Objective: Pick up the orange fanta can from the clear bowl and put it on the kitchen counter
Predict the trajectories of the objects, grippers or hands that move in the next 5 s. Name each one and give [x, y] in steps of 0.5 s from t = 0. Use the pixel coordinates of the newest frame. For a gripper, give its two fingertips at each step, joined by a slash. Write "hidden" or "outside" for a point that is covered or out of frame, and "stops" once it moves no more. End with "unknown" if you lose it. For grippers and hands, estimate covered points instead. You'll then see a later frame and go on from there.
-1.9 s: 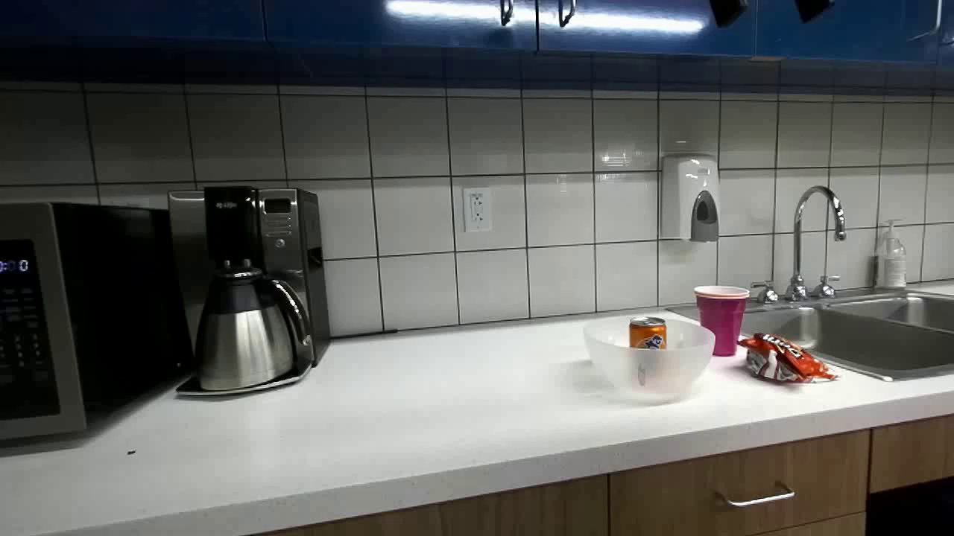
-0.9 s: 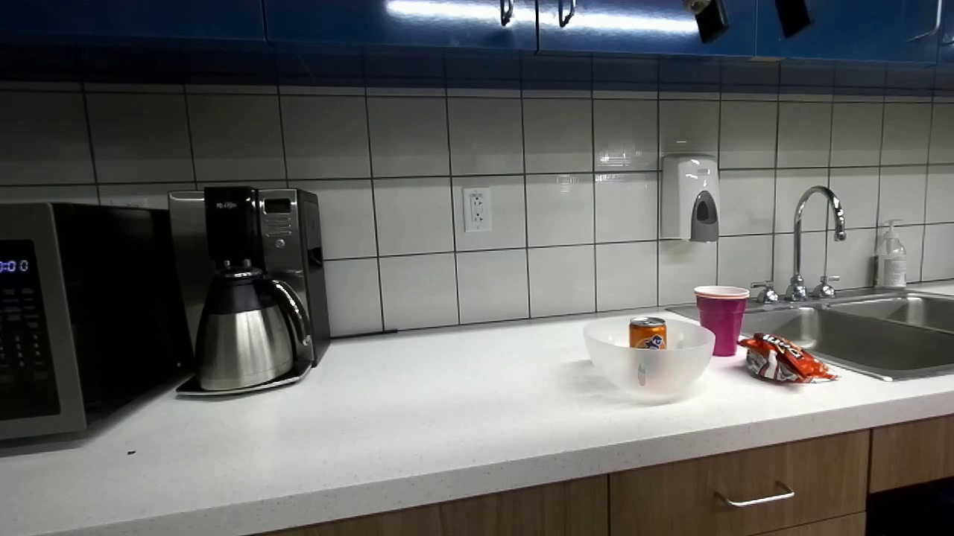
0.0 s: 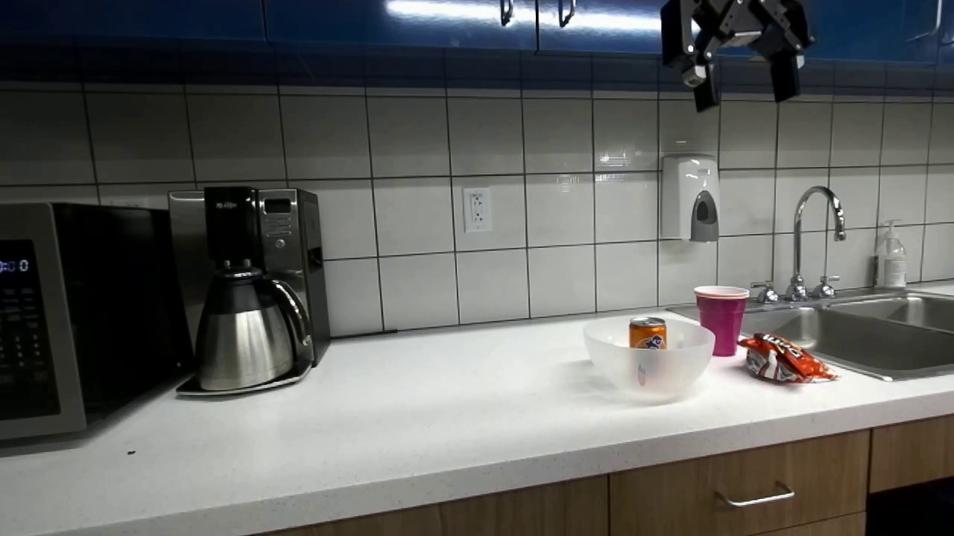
gripper: [782, 100]/[713, 108] [779, 145]/[711, 152] [766, 194]/[701, 201] [741, 238]/[681, 245] [734, 263]/[678, 270] [733, 281]/[680, 289] [714, 298]/[664, 307] [693, 312]/[645, 321] [688, 331]/[641, 341] [681, 338]/[635, 348] [678, 343]/[633, 353]

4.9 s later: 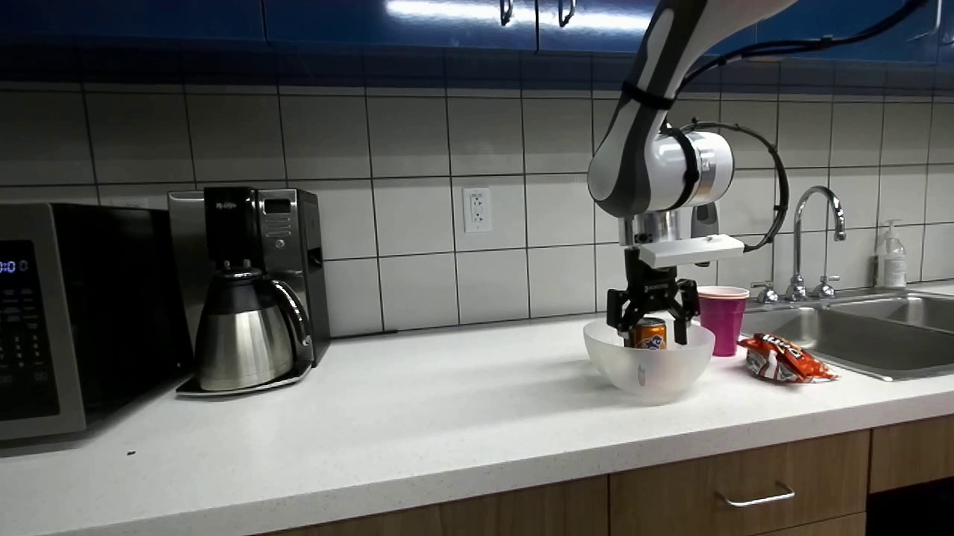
orange Fanta can: [650, 354] [652, 353] [651, 348] [647, 328] [639, 299] [617, 274] [581, 271] [562, 297] [559, 337] [556, 359] [553, 372]
gripper: [678, 343]/[634, 353] [672, 348]/[636, 356] [669, 348]/[639, 355] [663, 328]/[633, 334] [657, 298]/[627, 304] [638, 273]/[608, 279] [595, 266]/[564, 271] [574, 288]/[542, 295] [579, 337]/[547, 345] [574, 356]/[542, 365] [570, 365]/[538, 373]

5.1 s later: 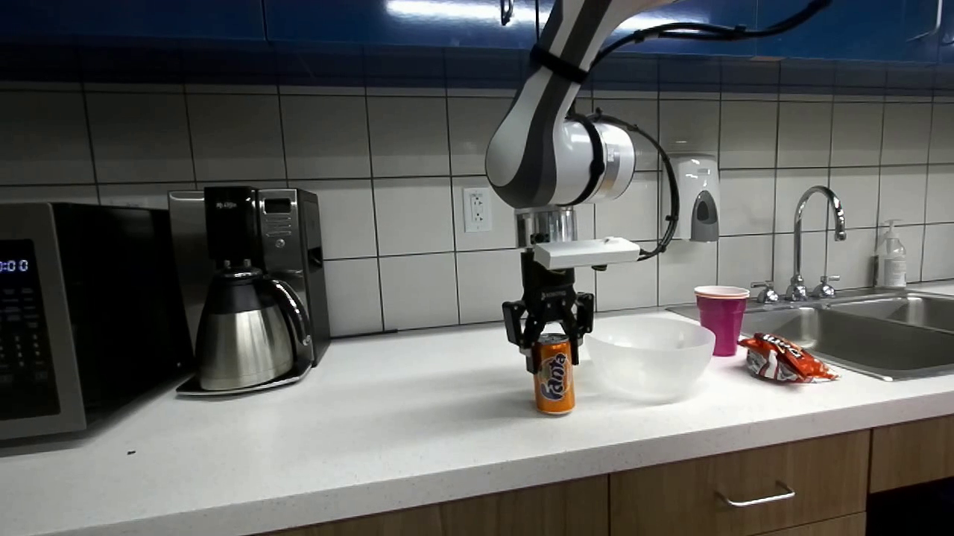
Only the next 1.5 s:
gripper: [570, 363]/[536, 372] [567, 344]/[521, 355] [561, 302]/[514, 310] [564, 249]/[513, 254]

